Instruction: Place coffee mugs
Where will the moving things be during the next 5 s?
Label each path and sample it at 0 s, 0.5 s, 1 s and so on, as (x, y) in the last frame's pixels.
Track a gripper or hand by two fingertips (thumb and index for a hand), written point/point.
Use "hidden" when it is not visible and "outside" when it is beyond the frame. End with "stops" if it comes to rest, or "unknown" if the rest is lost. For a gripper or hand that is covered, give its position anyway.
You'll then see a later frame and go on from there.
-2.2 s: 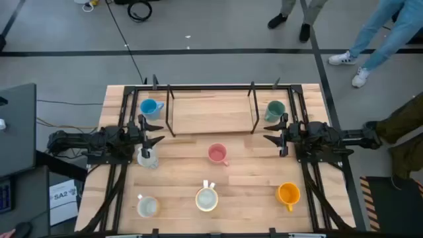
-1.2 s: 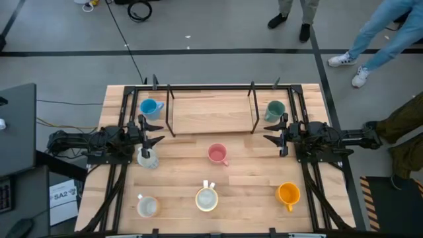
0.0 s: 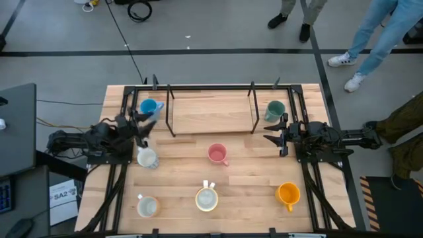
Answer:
robot's left gripper: (154, 112)/(156, 119) (135, 90)/(140, 94) (141, 81)/(147, 86) (145, 92)/(148, 97) (147, 95)/(149, 100) (149, 99)/(151, 104) (149, 98)/(151, 103) (147, 96)/(150, 101) (148, 98)/(150, 103) (148, 100)/(150, 103) (145, 100)/(146, 100)

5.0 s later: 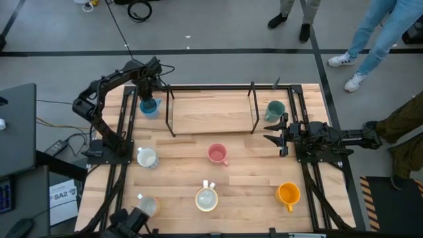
blue mug: (150, 108) (147, 94) (153, 61) (177, 70) (185, 85) (187, 96) (183, 101) stops
human hand: outside outside outside outside outside (149, 236)/(151, 229) (149, 236)/(152, 228) (149, 235)/(153, 225) (149, 235)/(154, 223) (151, 234)/(156, 221) (153, 233)/(159, 218)
robot's left gripper: (145, 100)/(146, 100) (142, 87)/(142, 87) (146, 56)/(147, 56) (172, 60)/(172, 61) (183, 80)/(184, 80) (183, 88)/(183, 88) (178, 93)/(178, 93) (178, 92)/(179, 93) (179, 90)/(180, 91) (179, 89)/(180, 92) (182, 87)/(184, 95)

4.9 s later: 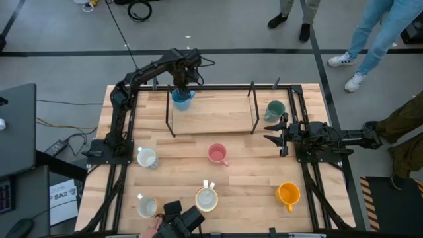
robot's left gripper: (181, 87)/(183, 94) (182, 86)/(184, 93) (187, 79)/(189, 87) (203, 94)/(204, 102) (206, 126)/(207, 136) (200, 161)/(204, 171) (195, 187)/(202, 194) (192, 188)/(200, 195) (195, 189)/(202, 195) (197, 189)/(202, 193) (200, 190)/(200, 190)
robot's right gripper: (263, 135)/(264, 128) (265, 131)/(265, 125) (269, 127)/(269, 121) (266, 128)/(266, 121) stops

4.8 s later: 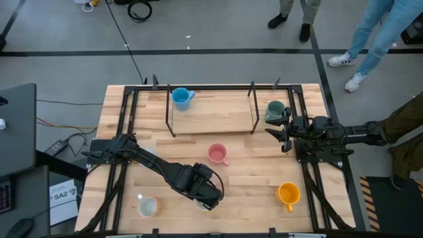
cream mug with white handle: (206, 198) hidden hidden hidden (215, 147) (215, 147) (215, 147) (215, 146) (214, 143) (213, 133) (211, 128)
robot's left gripper: (199, 189)/(201, 191) (200, 189)/(201, 190) (207, 171)/(207, 172) (213, 146)/(213, 147) (218, 139)/(217, 140) (218, 139)/(217, 140) (218, 138)/(217, 139) (218, 138)/(217, 139) (218, 135)/(217, 137) (209, 120)/(208, 127) (201, 106)/(201, 114)
robot's right gripper: (264, 129)/(265, 122) (264, 129)/(265, 122) (265, 130)/(265, 123) (260, 130)/(259, 123) (245, 131)/(244, 125) (229, 143)/(227, 136) (225, 147)/(223, 140) (224, 144)/(223, 142) (224, 144)/(223, 141) (223, 132)/(223, 129) (218, 122)/(218, 120)

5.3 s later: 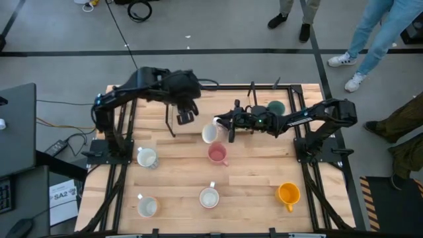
cream mug with white handle: (211, 132) (214, 127) (215, 116) (217, 110) (220, 105) (220, 103) (220, 102) (216, 104) (208, 106) (200, 108) (195, 112)
robot's left gripper: (192, 98)/(193, 105) (191, 96)/(193, 104) (197, 101)/(200, 108) (202, 98)/(206, 103) (205, 100)/(210, 104) (208, 102)/(214, 105) (209, 103)/(212, 104) (205, 100)/(206, 101) (198, 99)/(198, 100) (196, 96)/(196, 97) (191, 104)/(191, 104)
robot's right gripper: (214, 117)/(215, 116) (215, 113)/(215, 113) (218, 102)/(218, 102) (220, 95)/(220, 95) (224, 89)/(224, 89) (225, 88)/(225, 87) (225, 88)/(225, 87) (221, 93)/(223, 91) (215, 108)/(218, 100) (218, 118)/(218, 109) (223, 113)/(223, 104)

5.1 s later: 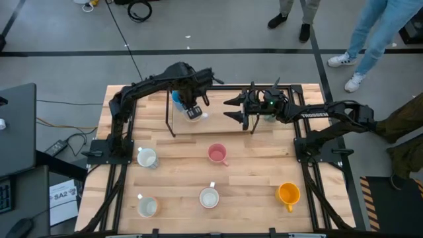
cream mug with white handle: (194, 113) (190, 115) (188, 117) (186, 118) (183, 119) stops
robot's left gripper: (188, 107)/(189, 107) (182, 112)/(182, 112) (182, 111)/(182, 112) (181, 111)/(182, 113) (180, 109)/(183, 114) (179, 108)/(183, 115) (179, 107)/(183, 114) (177, 108)/(181, 114) (166, 124)/(170, 132) (144, 138)/(148, 146) (143, 145)/(144, 153)

